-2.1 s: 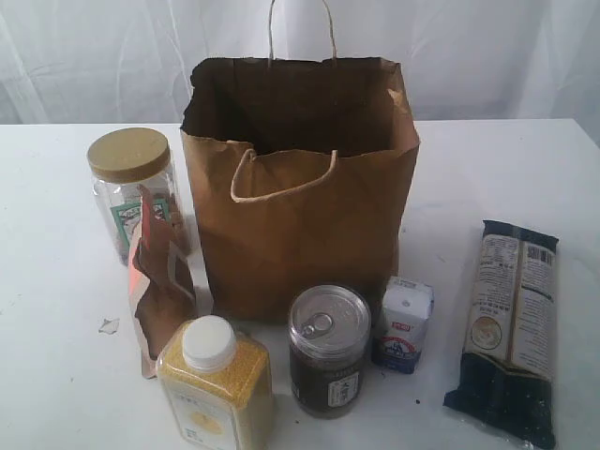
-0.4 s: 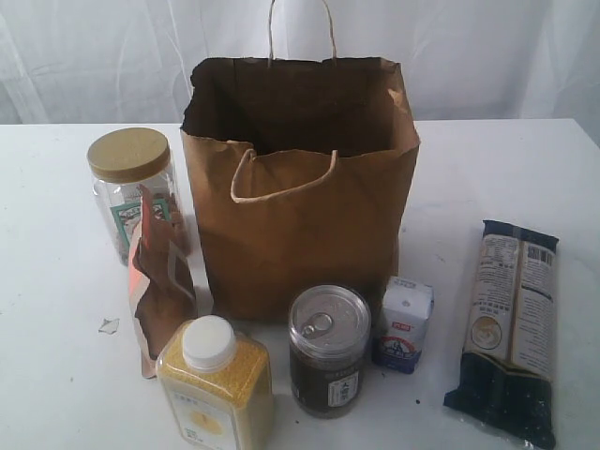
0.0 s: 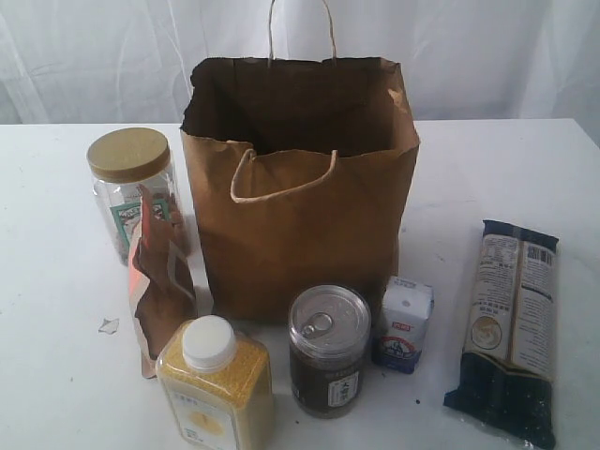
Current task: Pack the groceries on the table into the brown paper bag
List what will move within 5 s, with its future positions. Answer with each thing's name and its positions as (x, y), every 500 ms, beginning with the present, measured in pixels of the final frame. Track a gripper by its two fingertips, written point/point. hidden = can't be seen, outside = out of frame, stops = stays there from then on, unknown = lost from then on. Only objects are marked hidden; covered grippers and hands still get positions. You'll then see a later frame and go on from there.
robot's left gripper: outside (23, 37)/(101, 30) (29, 14)/(120, 22) (51, 47)/(153, 64) (82, 55)/(170, 68) (91, 62)/(178, 69) (93, 66)/(180, 70) (94, 67)/(180, 69) (96, 62)/(182, 66) (104, 79)/(187, 83) (118, 82)/(198, 84)

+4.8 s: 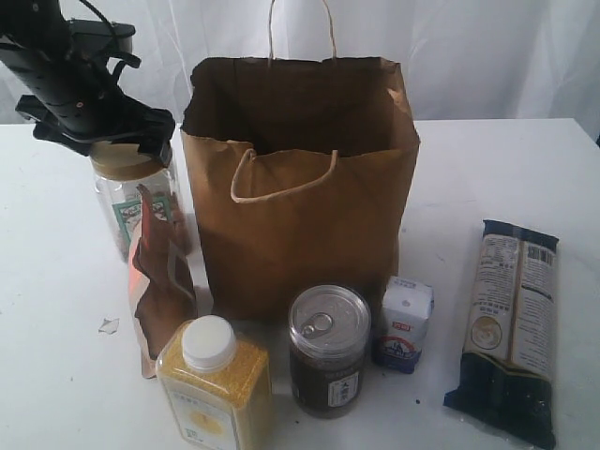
nut jar with gold lid: (141, 195) (146, 191) (145, 191) (87, 100) (93, 35) (182, 32) (247, 61) (271, 91) (268, 125) (269, 158) (275, 175)
robot's left gripper: (112, 81)/(193, 84) (125, 85)/(204, 88) (123, 81)/(200, 92) outside outside outside outside outside outside (251, 29)/(328, 53) (260, 52)/(335, 79)

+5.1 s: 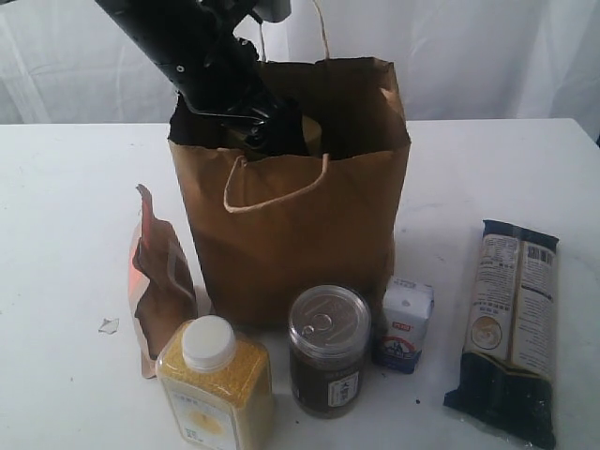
robot's left gripper: (264, 54)/(339, 82) (260, 48)/(338, 74) (259, 47)/(342, 67) (246, 24)/(333, 47) outside outside outside outside (52, 254)/(56, 255) (51, 220)/(55, 222) (36, 216)/(40, 220)

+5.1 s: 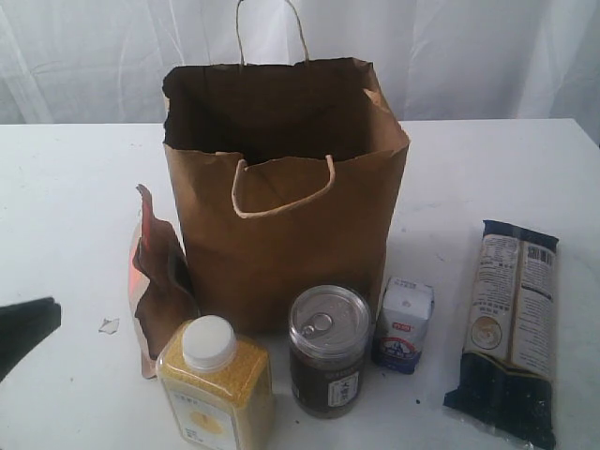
robot's left gripper: (26, 250)/(30, 254) outside outside outside stops
robot's right gripper: outside outside outside outside outside outside outside (525, 206)/(525, 206) (497, 223)/(497, 223) (542, 185)/(542, 185) outside

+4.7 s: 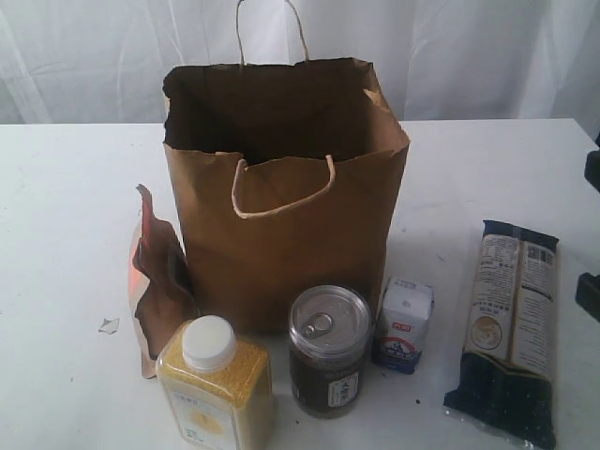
yellow grain bottle with white cap: (216, 387) (216, 387) (216, 387) (216, 387) (216, 387) (216, 387) (216, 387) (216, 387) (213, 387) (191, 364) hidden
robot's right gripper: (588, 161)/(588, 161) outside (590, 319)/(590, 319) (496, 392)/(530, 331) (400, 409)/(432, 333) (286, 400)/(325, 314) (206, 410)/(241, 318) (207, 413)/(233, 327) (205, 417)/(226, 342) (189, 390)/(216, 320) (97, 438)/(130, 332)

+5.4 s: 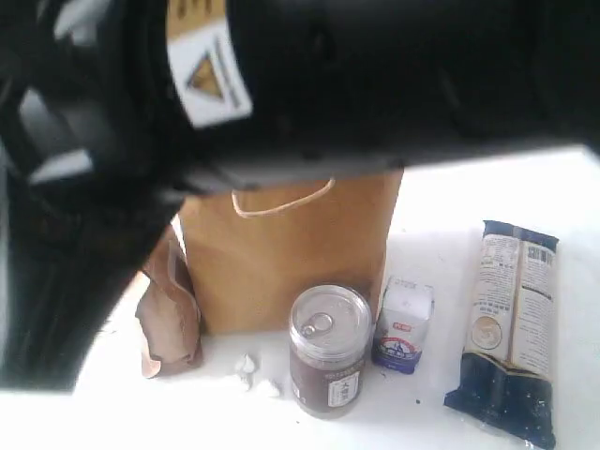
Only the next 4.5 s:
yellow grain bottle with white cap: hidden (225, 21) (306, 68) (314, 133) hidden hidden hidden hidden hidden hidden
robot's right gripper: outside/(18, 92) outside (276, 69)/(317, 18) (282, 138)/(317, 96) (277, 114)/(321, 66) (288, 65)/(339, 16) outside (598, 153)/outside (379, 334)/(442, 277) (300, 351)/(361, 291)

